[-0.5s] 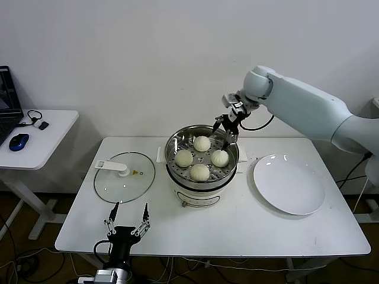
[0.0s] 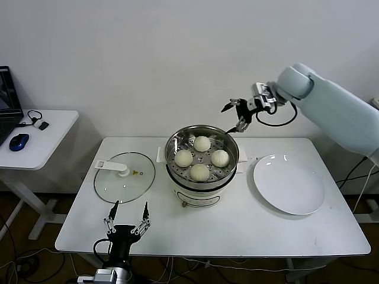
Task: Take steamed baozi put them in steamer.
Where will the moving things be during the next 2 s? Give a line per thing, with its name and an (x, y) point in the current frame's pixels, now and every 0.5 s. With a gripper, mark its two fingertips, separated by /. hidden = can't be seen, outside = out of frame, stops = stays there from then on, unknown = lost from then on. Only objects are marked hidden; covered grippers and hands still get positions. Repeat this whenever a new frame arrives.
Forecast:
robot's left gripper: (119, 198)/(147, 199) (119, 199)/(148, 201) (118, 203)/(147, 204) (112, 198)/(141, 197) (109, 191)/(138, 191)
robot's right gripper: (220, 115)/(224, 136) (240, 107)/(235, 129) (259, 115)/(242, 132) (285, 149)/(263, 157) (291, 183)/(269, 186)

